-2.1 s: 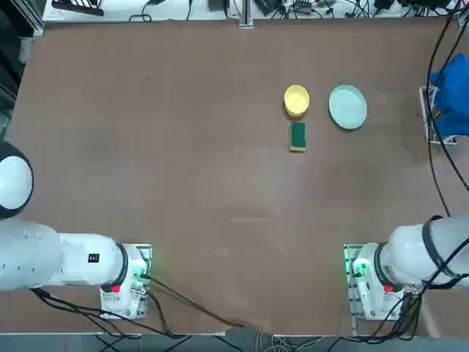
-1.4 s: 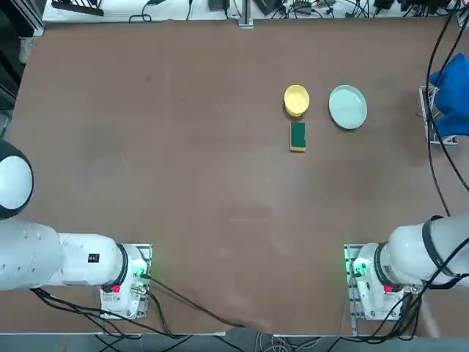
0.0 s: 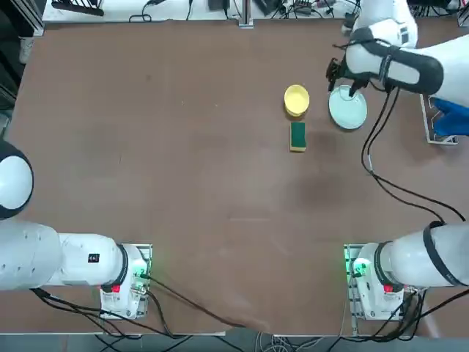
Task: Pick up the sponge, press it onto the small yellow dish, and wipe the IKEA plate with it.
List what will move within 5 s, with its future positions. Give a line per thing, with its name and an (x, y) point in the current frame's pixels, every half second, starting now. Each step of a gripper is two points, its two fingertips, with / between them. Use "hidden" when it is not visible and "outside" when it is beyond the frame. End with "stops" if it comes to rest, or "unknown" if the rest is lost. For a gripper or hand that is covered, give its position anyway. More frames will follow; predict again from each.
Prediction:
right gripper: (330, 91)/(351, 95) (313, 103)/(332, 108) (303, 116)/(322, 120) (300, 122)/(319, 124) (295, 127)/(312, 130) (292, 129)/(310, 132) (291, 132)/(308, 135) (289, 135)/(307, 137) (289, 138)/(306, 140) stops

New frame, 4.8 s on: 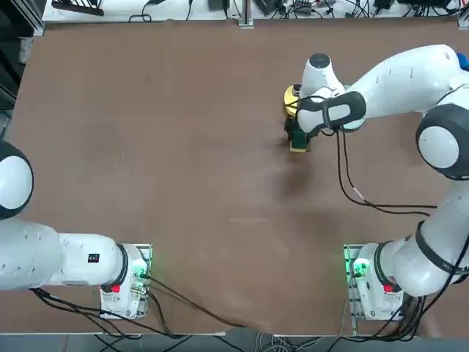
green and yellow sponge: (298, 138) (298, 138) (298, 138) (299, 135) (300, 132) (302, 129) (303, 117) (304, 107) (305, 105) (303, 103) (302, 102)
right gripper: (289, 140)/(307, 142) (289, 141)/(307, 143) (289, 141)/(306, 143) (292, 137)/(306, 139) (295, 133)/(306, 135) (298, 129)/(306, 131) (298, 115)/(306, 117) (299, 104)/(307, 106) (300, 103)/(309, 104) stops

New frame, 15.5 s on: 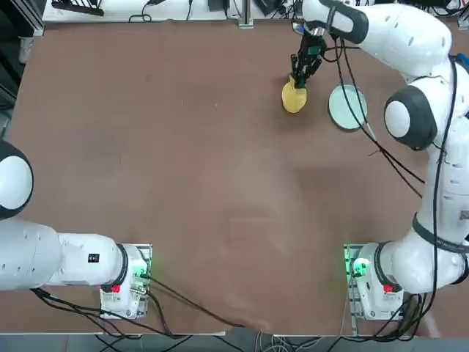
green and yellow sponge: (298, 84) (315, 80) (331, 76) (341, 82) (344, 100) (349, 103) (352, 105) (353, 107) (355, 109) (354, 107) (351, 104)
right gripper: (295, 81)/(303, 83) (311, 77)/(319, 79) (328, 73)/(335, 75) (338, 81)/(345, 83) (341, 100)/(349, 103) (345, 103)/(353, 105) (348, 104)/(355, 107) (349, 106)/(357, 109) (351, 109)/(358, 111) (349, 107)/(356, 110) (347, 104)/(354, 107)

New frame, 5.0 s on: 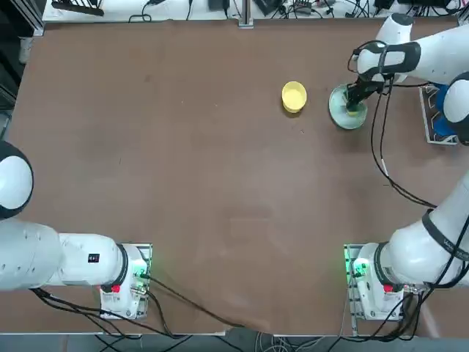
green and yellow sponge: (351, 104) (341, 104) (339, 106) (340, 111) (346, 114) (352, 112) (353, 107) (346, 105) (340, 107) (344, 110) (348, 114)
right gripper: (347, 104)/(354, 107) (337, 104)/(344, 107) (334, 107)/(341, 110) (335, 112)/(342, 115) (342, 114)/(349, 117) (348, 112)/(355, 115) (348, 107)/(355, 110) (342, 105)/(350, 108) (336, 107)/(343, 110) (340, 110)/(347, 113) (344, 114)/(351, 117)

